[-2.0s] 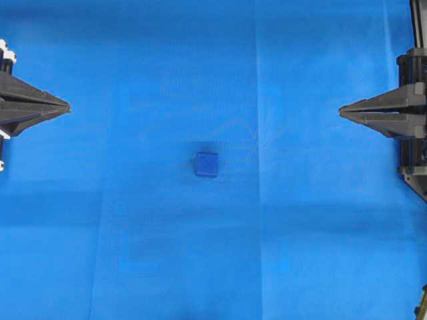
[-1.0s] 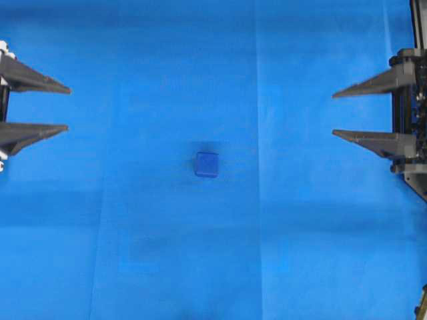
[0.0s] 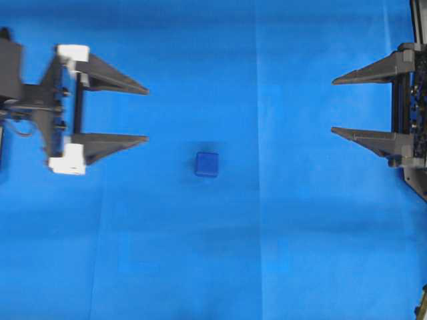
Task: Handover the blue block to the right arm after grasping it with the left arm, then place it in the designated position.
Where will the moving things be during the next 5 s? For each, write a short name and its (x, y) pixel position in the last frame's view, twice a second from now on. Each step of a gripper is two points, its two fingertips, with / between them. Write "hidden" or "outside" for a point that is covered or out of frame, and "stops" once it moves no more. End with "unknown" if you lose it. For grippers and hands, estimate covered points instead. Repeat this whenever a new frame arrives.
robot's left gripper: (151, 86)/(148, 145) (227, 87)/(226, 147) (240, 96)/(241, 153) (236, 118)/(239, 169) (236, 124)/(238, 175) (235, 124)/(237, 176) (233, 126)/(235, 177) (228, 135)/(229, 182) (222, 144)/(223, 188) (217, 152)/(218, 192) (210, 160)/(210, 182)

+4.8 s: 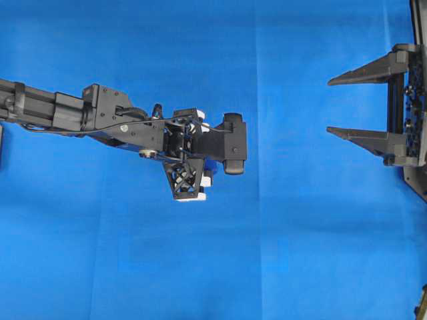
blue block: (207, 163) (202, 162) (200, 154) (197, 140) (195, 135) (195, 134) (195, 133) (194, 133) (194, 133) (191, 131) (189, 130)
robot's left gripper: (213, 160)/(213, 182) (210, 160)/(210, 182) (211, 149)/(211, 174) (211, 132)/(211, 161) (207, 128)/(207, 158) (207, 128)/(207, 158) (208, 127)/(208, 157) (208, 127)/(208, 157) (207, 129)/(207, 159) (207, 127)/(206, 158) (203, 121)/(201, 152)

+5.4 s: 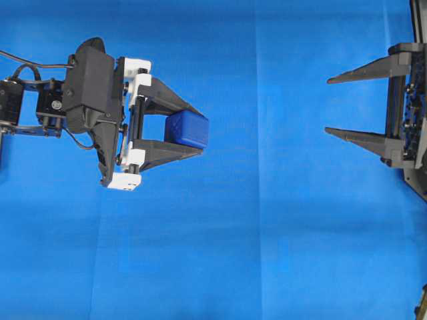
blue block: (187, 129) (187, 129) (187, 129) (187, 129) (187, 129) (187, 129) (187, 129) (187, 129) (186, 129) (186, 131) (197, 131)
robot's left gripper: (204, 120)/(202, 152) (204, 120)/(203, 151) (205, 120)/(203, 151) (205, 120)/(203, 151) (205, 120)/(203, 151) (205, 120)/(203, 151) (205, 119)/(203, 150) (205, 119)/(203, 150) (205, 119)/(203, 150) (205, 118)/(203, 151) (207, 104)/(203, 165)
robot's right gripper: (331, 141)/(331, 77) (328, 144)/(333, 92) (323, 141)/(329, 99) (323, 141)/(329, 99) (304, 145)/(306, 104) (251, 147)/(247, 104) (194, 157)/(181, 115) (182, 157)/(168, 115) (179, 148)/(171, 125) stops

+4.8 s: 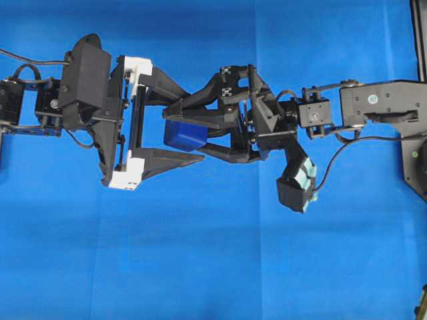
blue block: (185, 132) (217, 129) (275, 122) (288, 122) (288, 118) (297, 109) (297, 109) (299, 111) (301, 115) (304, 120) (303, 120)
robot's left gripper: (207, 104)/(203, 165) (204, 104)/(201, 165) (181, 104)/(176, 164) (167, 102)/(161, 163) (167, 103)/(161, 163) (167, 105)/(160, 166) stops
robot's right gripper: (180, 147)/(171, 123) (203, 143)/(197, 119) (267, 134)/(266, 109) (278, 135)/(276, 110) (277, 133)/(275, 99) (286, 130)/(284, 93) (287, 130)/(285, 93) (288, 133)/(285, 97) (294, 142)/(292, 110) stops

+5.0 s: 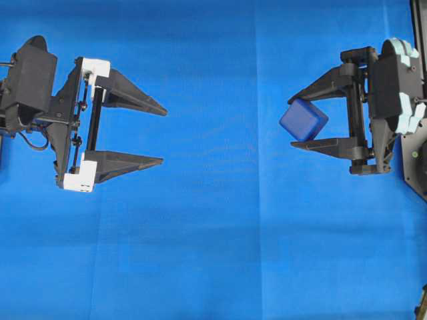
blue block: (304, 120) (284, 124) (250, 131) (222, 139) (207, 146) (199, 152) (195, 154) (211, 155) (214, 155) stops
robot's right gripper: (293, 140)/(291, 108) (273, 144)/(272, 113) (239, 151)/(239, 122) (210, 159)/(210, 133) (197, 165)/(199, 142) (194, 170)/(195, 146) (190, 171)/(192, 148) (188, 180)/(191, 140) (194, 172)/(197, 133) (231, 156)/(232, 109) (277, 144)/(276, 94)

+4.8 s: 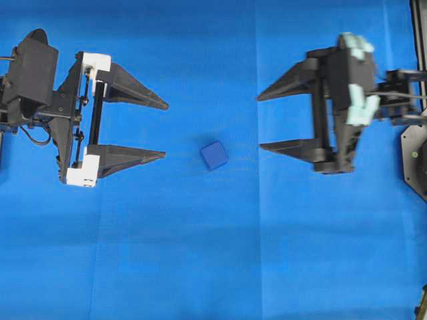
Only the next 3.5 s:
robot's right gripper: (263, 148)/(263, 98) (277, 144)/(276, 93) (279, 139)/(278, 89) (334, 121)/(332, 66) (345, 122)/(342, 68) (343, 123)/(340, 68) (340, 124)/(338, 70) (337, 125)/(335, 72)

